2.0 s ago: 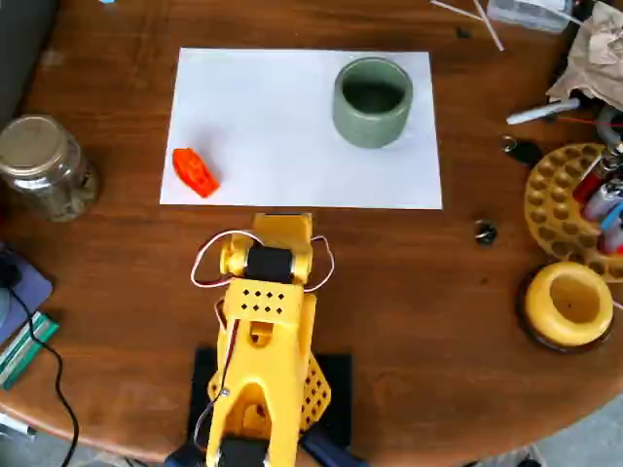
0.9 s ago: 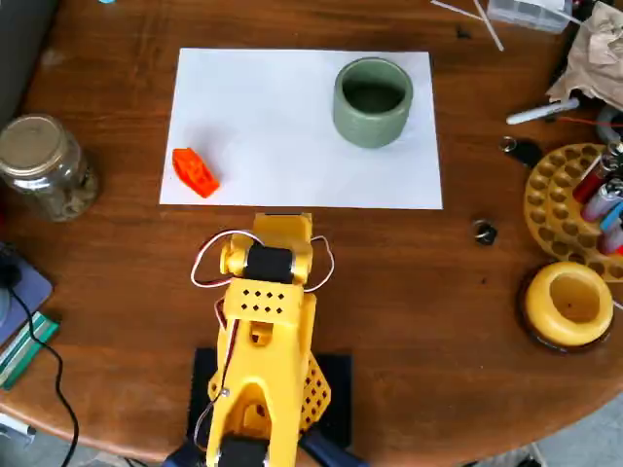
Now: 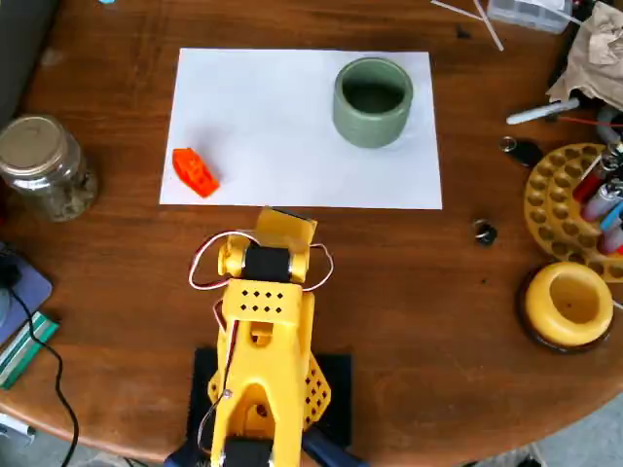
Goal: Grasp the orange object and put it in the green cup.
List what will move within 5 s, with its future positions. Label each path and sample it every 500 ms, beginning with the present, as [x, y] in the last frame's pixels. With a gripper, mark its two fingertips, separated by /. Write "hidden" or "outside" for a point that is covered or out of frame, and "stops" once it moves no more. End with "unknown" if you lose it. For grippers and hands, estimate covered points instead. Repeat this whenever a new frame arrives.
orange toy boat: [196, 172] [196, 172] [196, 172] [196, 172] [196, 172] [196, 172] [196, 172] [200, 162] [253, 113] [302, 74] [346, 67]
gripper: [286, 239]/[286, 239] [256, 193]/[256, 193] [206, 183]/[213, 181] [193, 184]/[205, 180] [180, 178]/[204, 170] [172, 170]/[197, 162] [173, 166]/[188, 162] [182, 155]/[190, 154] [245, 106]/[253, 106] [297, 62]/[305, 64] [348, 60]/[356, 63]

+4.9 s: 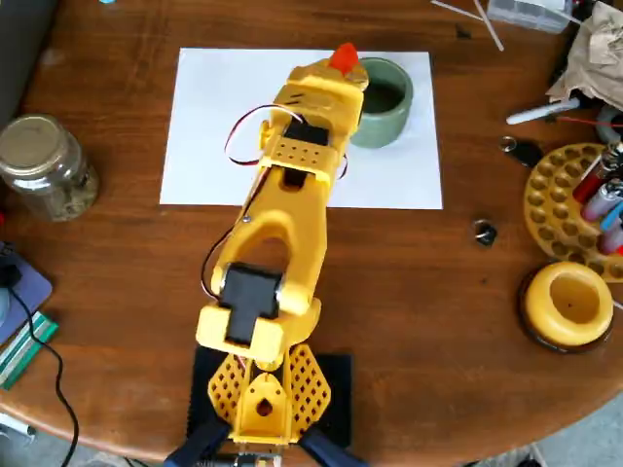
orange toy boat: [338, 68] [377, 63] [381, 63] hidden [373, 99] stops
gripper: [337, 60]/[345, 62] [372, 53]/[379, 56] [377, 54]/[384, 56] [374, 50]/[398, 59] [365, 53]/[367, 54] [328, 97]/[328, 97] [295, 192]/[295, 192] [285, 241]/[285, 241] stops

